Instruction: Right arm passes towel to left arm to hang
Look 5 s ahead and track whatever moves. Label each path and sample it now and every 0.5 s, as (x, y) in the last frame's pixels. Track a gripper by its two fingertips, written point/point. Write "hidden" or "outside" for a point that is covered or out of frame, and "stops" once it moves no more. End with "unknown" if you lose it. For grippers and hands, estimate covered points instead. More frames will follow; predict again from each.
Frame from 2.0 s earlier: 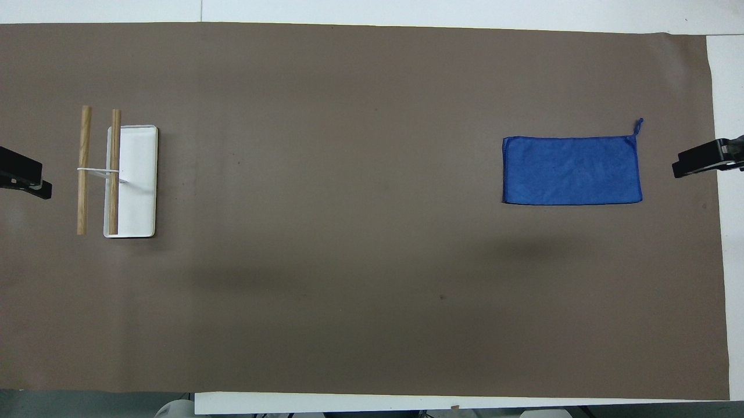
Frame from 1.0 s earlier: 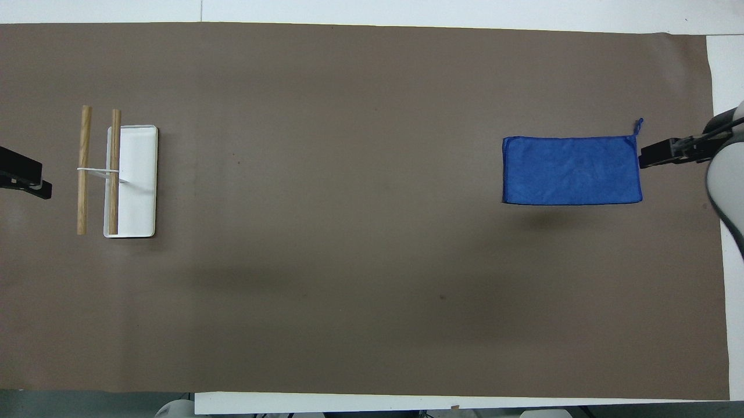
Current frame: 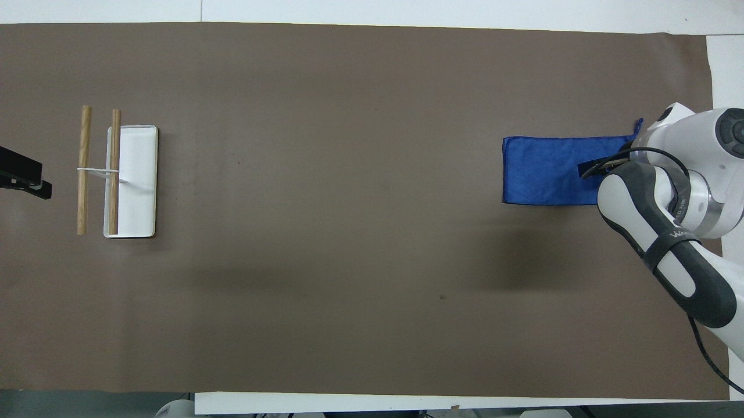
blue towel: (572, 171) (572, 171) (572, 171) (571, 173) (561, 175) (542, 177) (490, 184) (378, 200) (262, 205) (209, 203) (201, 201)
robot's left gripper: (43, 191)/outside (43, 191)/outside (43, 191)/outside (43, 191)/outside (43, 191)/outside (43, 191)/outside (35, 178)/outside (90, 148)/(64, 201) (142, 165)/(138, 220) (159, 178)/(159, 233) (171, 184)/(170, 236)
robot's right gripper: (622, 164)/(582, 170) (615, 167)/(577, 173) (609, 170)/(575, 176) (596, 171)/(584, 174) (587, 171)/(582, 172) (572, 172)/(567, 172) (509, 168)/(503, 166) (391, 185)/(386, 181) (278, 188)/(273, 181) (222, 186)/(219, 178) (222, 185)/(219, 177)

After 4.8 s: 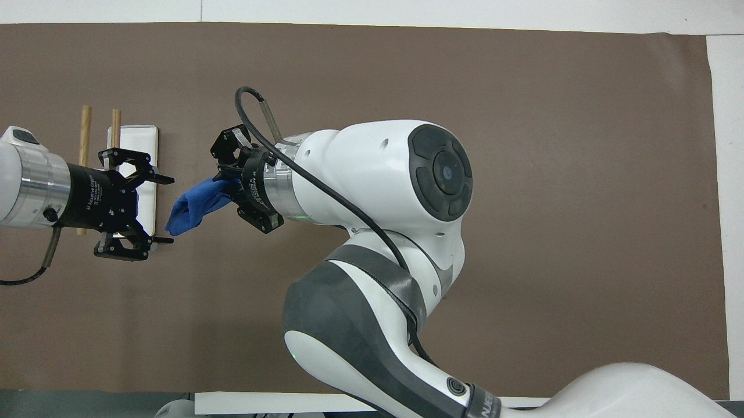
blue towel: (201, 201) (201, 201) (201, 203) (200, 202) (221, 212) (210, 193) (187, 180) (142, 183) (126, 176) (107, 171) (89, 168)
robot's left gripper: (167, 182)/(166, 237) (176, 189)/(175, 238) (181, 209)/(181, 219) (180, 211)/(180, 212) (180, 210)/(180, 212) (173, 183)/(173, 185) (160, 163)/(159, 164) (113, 148)/(113, 149) (86, 141)/(85, 142) (49, 133)/(49, 134) (15, 134)/(14, 135)
robot's right gripper: (222, 185)/(219, 177) (222, 185)/(219, 177) (222, 185)/(219, 177) (222, 185)/(218, 177) (227, 193)/(216, 168) (260, 204)/(222, 154) (395, 181)/(344, 165) (560, 162)/(504, 154) (714, 151)/(652, 146) outside/(684, 158) (743, 163)/(681, 163)

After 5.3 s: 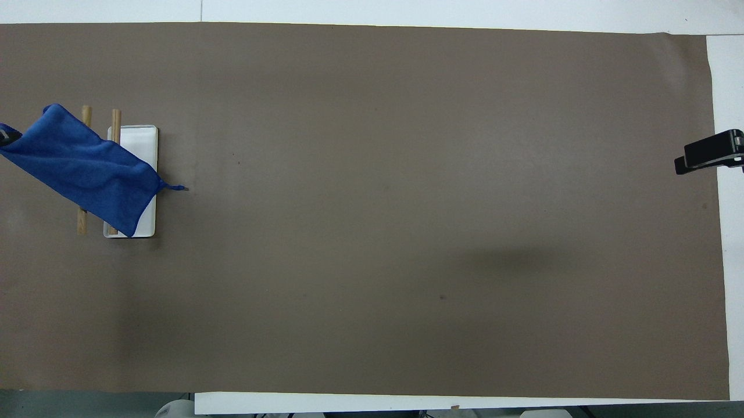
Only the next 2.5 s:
blue towel: (86, 168) (94, 176) (116, 182) stops
robot's left gripper: (15, 137)/(15, 138) (15, 158)/(13, 159) (17, 166)/outside outside (38, 185)/outside (57, 188)/outside

